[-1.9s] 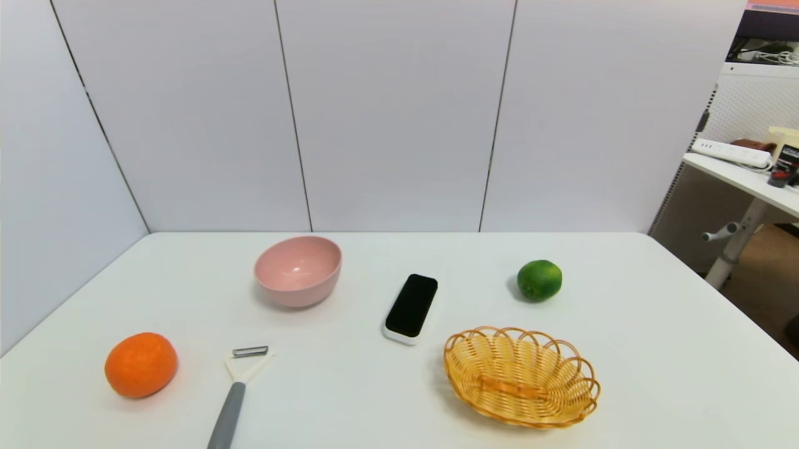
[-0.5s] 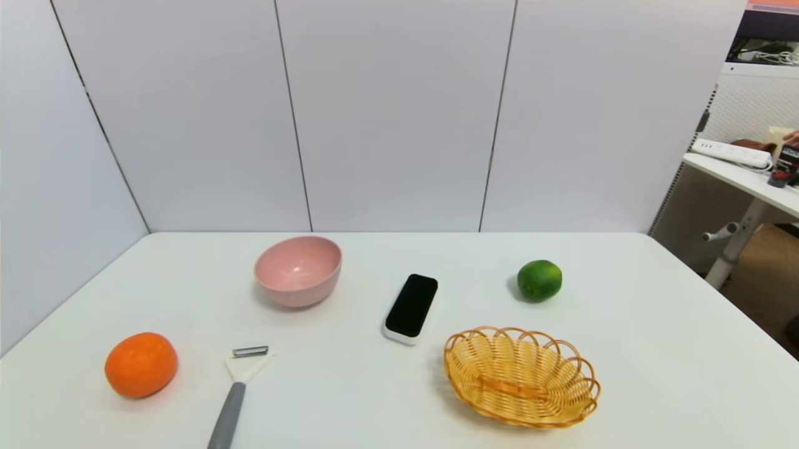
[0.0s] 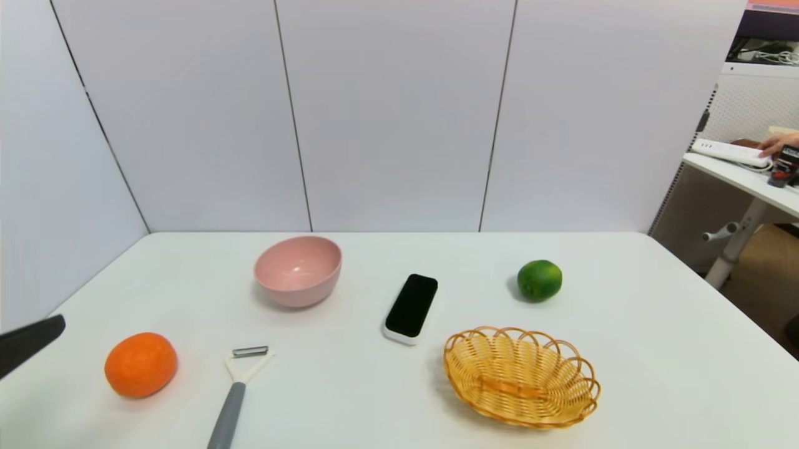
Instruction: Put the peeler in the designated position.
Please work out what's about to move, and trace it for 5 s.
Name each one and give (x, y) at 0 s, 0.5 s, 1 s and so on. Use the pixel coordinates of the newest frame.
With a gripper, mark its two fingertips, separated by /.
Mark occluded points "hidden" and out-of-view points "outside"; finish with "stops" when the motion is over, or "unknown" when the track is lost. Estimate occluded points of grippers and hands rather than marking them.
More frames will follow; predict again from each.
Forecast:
robot's left gripper: outside/(56, 326) (81, 308)/(175, 327) (125, 377)/(226, 373) (149, 411)/(243, 409) (169, 419)/(257, 414) (169, 428)/(256, 423) (176, 428)/(261, 424) (171, 438)/(258, 430) (177, 435)/(263, 423) (186, 434)/(270, 421) (185, 432)/(268, 419)

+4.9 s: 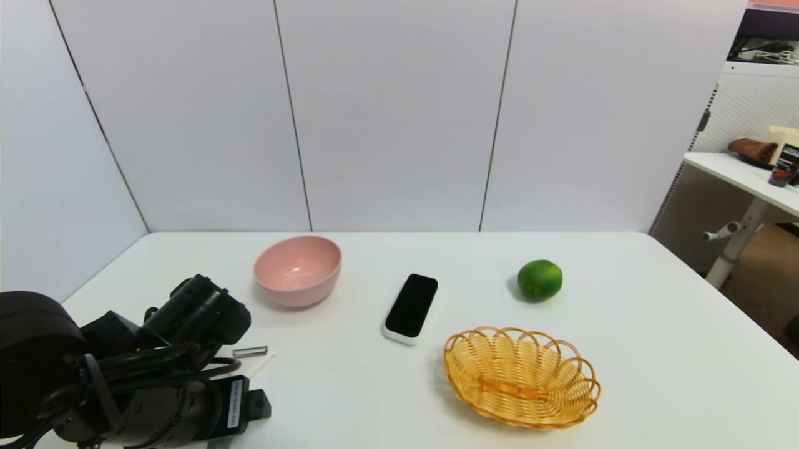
peeler with gray handle: (236, 394) (236, 394) (236, 394) (236, 394) (236, 394) (240, 370) (285, 263) (426, 211) (486, 279) (476, 297) (471, 302)
robot's left gripper: (185, 432)/(268, 418) (186, 431)/(270, 418) (184, 427)/(266, 416) (193, 422)/(265, 412) (223, 422)/(235, 421) (230, 402)/(243, 400) (286, 252)/(298, 254) (431, 224)/(442, 228) (479, 291)/(490, 295) (466, 302)/(475, 306) (455, 290)/(492, 306)

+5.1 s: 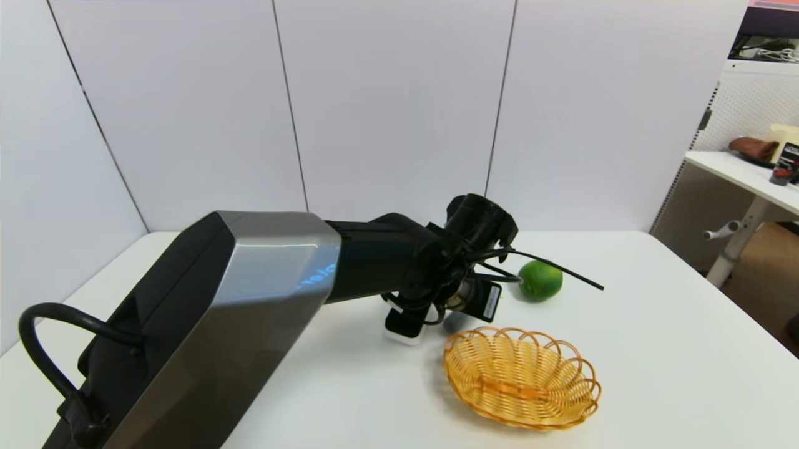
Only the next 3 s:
robot's left gripper: (453, 284)/(494, 300) (374, 142)/(431, 165) (5, 40)/(111, 74) outside outside stops

